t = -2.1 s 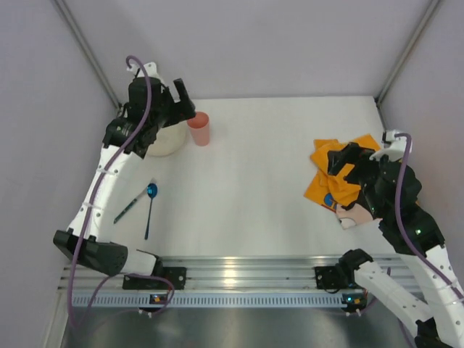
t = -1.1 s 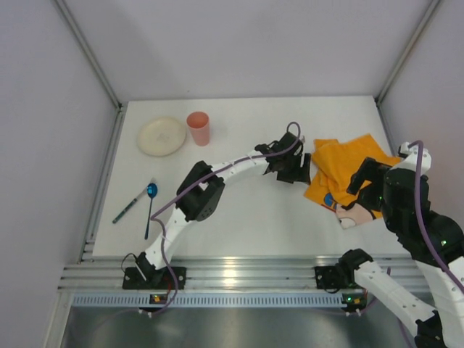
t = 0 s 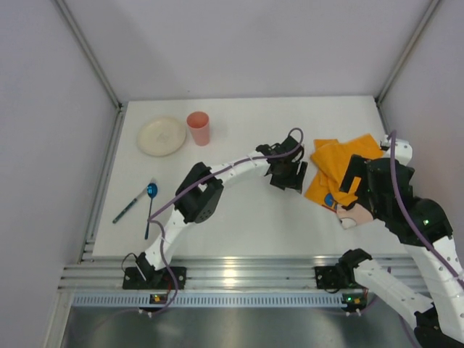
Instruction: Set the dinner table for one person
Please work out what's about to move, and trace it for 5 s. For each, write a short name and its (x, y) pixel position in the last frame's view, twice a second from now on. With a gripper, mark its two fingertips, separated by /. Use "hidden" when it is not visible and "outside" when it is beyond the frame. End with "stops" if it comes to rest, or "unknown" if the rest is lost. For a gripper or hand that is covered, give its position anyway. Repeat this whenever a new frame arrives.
orange Mickey Mouse placemat: (354, 181) (354, 181) (356, 181) (293, 199) (282, 202) (279, 201) (269, 182) (263, 141) (261, 178) (262, 187) (261, 192)
robot's left gripper: (285, 189)/(301, 192) (304, 194)/(315, 196) (316, 200)/(316, 200) (238, 198)/(238, 198) (226, 205)/(226, 205) (229, 202)/(229, 202) (211, 189)/(211, 189) (192, 139)/(192, 139) (180, 212)/(180, 212) (184, 217)/(184, 217) (179, 218)/(179, 218)
robot's right gripper: (347, 176)/(381, 184) (348, 177)/(382, 185) (346, 180)/(380, 187) (316, 192)/(344, 197) (303, 230)/(329, 237) (311, 239)/(319, 242) (321, 181)/(321, 181) (331, 127)/(332, 127) (331, 221)/(331, 221) (329, 207)/(330, 208) (328, 219)/(336, 222)

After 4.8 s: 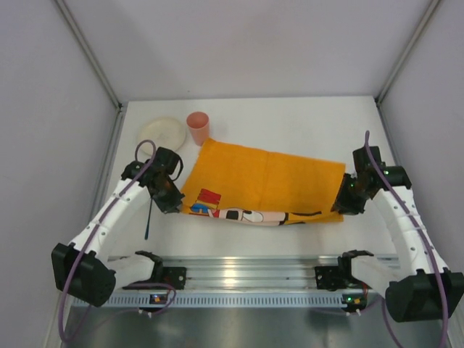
orange Mickey Mouse placemat: (261, 186) (260, 206) (260, 206) (260, 200) stops
robot's left gripper: (179, 210)/(179, 210) (168, 240)/(191, 229) (189, 205)/(210, 196) (196, 205)/(215, 198) (195, 210)/(214, 202) (195, 196)/(214, 188) (177, 142)/(200, 129) (180, 138)/(198, 128) (181, 133)/(198, 123) (180, 128)/(194, 119) (187, 128)/(188, 128)
robot's right gripper: (333, 210)/(338, 213) (319, 225)/(334, 232) (312, 204)/(325, 210) (309, 184)/(318, 188) (309, 169)/(317, 172) (309, 165)/(317, 168) (310, 143)/(325, 149) (315, 174)/(331, 179) (318, 184)/(334, 189) (318, 188)/(334, 194) (319, 188)/(334, 194)

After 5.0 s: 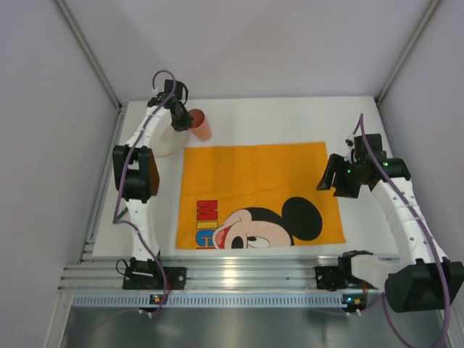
pink cup: (199, 124) (245, 120) (261, 150) (265, 156) (270, 162) (291, 157) (308, 154) stops
cream plate: (162, 136) (162, 136) (162, 136) (162, 136) (162, 136) (162, 136) (162, 136) (162, 136) (162, 136) (164, 135) (188, 130)
robot's left gripper: (188, 128)/(188, 127) (233, 120)/(234, 120) (253, 148)/(254, 148) (256, 151)/(257, 151) (251, 150)/(265, 151) (196, 133)/(219, 127) (172, 145)/(194, 137) (158, 146)/(177, 135) (140, 157)/(155, 143) (151, 154)/(157, 148) (158, 145)/(158, 145)
robot's right gripper: (318, 188)/(334, 193) (281, 131)/(296, 132) (274, 142)/(288, 143) (268, 149)/(282, 150) (278, 161)/(280, 161) (305, 153)/(307, 153) (319, 153)/(321, 153) (313, 148)/(331, 153) (333, 111)/(359, 120) (335, 151)/(362, 159) (332, 151)/(358, 158)

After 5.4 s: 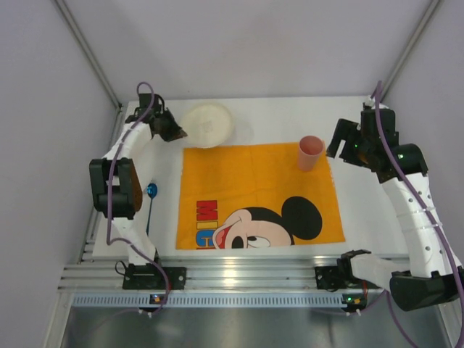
cream plate: (207, 125) (245, 176) (256, 200) stops
blue spoon: (150, 207) hidden hidden (150, 207) (150, 207) (155, 207) (158, 189) (176, 157) (233, 145) (252, 145) (258, 149)
robot's left gripper: (186, 135)/(186, 135) (231, 187)/(231, 187) (224, 195)/(239, 193) (149, 185)/(164, 176) (145, 205)/(158, 199) (154, 203)/(158, 201) (157, 201)/(157, 201) (176, 144)/(176, 144) (238, 135)/(239, 135) (252, 138)/(252, 138) (243, 141)/(260, 134)
robot's right gripper: (329, 150)/(355, 157) (324, 159)/(349, 165) (321, 161)/(346, 166) (321, 162)/(347, 167) (320, 163)/(345, 168) (321, 163)/(346, 168) (322, 162)/(347, 167) (301, 146)/(324, 148) (267, 160)/(284, 159) (248, 171)/(261, 168) (257, 170)/(257, 170)

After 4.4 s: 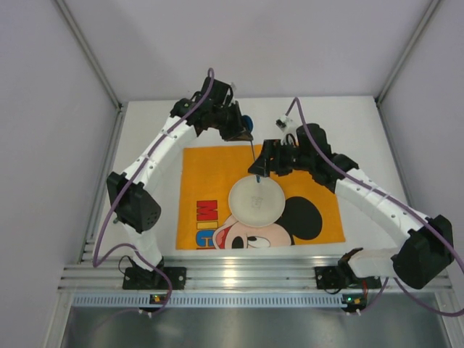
blue spoon: (252, 145) (254, 145) (284, 173) (299, 194) (301, 202) stops
fork with teal handle: (134, 201) (134, 201) (134, 201) (134, 201) (134, 201) (134, 201) (135, 200) (140, 194) (167, 184) (201, 176) (207, 182)
robot's left gripper: (251, 138)/(251, 138) (247, 139)/(257, 135) (197, 170)/(217, 163) (162, 176)/(182, 169) (150, 183)/(170, 176) (130, 189)/(152, 186) (126, 197)/(144, 193) (140, 187)/(142, 187) (147, 171)/(149, 170) (197, 164)/(197, 164) (196, 175)/(206, 174)
robot's right gripper: (249, 170)/(264, 167) (255, 170)/(255, 170) (287, 195)/(288, 195) (299, 216)/(300, 217) (300, 220)/(305, 222) (300, 204)/(314, 208) (304, 190)/(319, 193) (305, 185)/(321, 187) (305, 183)/(321, 185) (306, 187)/(322, 190) (307, 192)/(323, 195)

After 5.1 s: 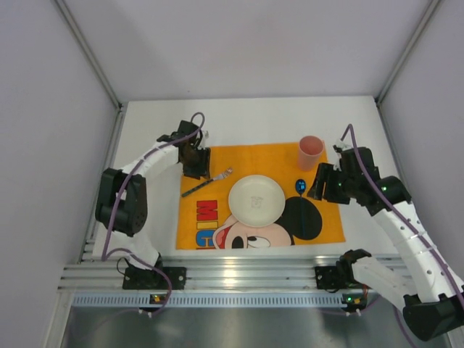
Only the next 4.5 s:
fork with teal handle: (207, 182) (207, 182) (207, 182) (205, 183) (200, 182) (196, 182) (196, 205) stops
robot's left gripper: (201, 178)/(210, 178) (207, 178)/(215, 179) (204, 181)/(214, 184) (203, 183)/(210, 185) (198, 179)/(200, 180) (195, 176)/(198, 176) (195, 209)/(198, 209) (185, 191)/(209, 187) (162, 186)/(187, 183) (159, 186)/(186, 184)
robot's right gripper: (309, 194)/(325, 196) (313, 196)/(329, 199) (313, 195)/(329, 199) (313, 196)/(329, 199) (312, 197)/(328, 201) (310, 203)/(326, 205) (310, 204)/(325, 206) (306, 202)/(331, 204) (322, 201)/(346, 204) (323, 202)/(348, 208)

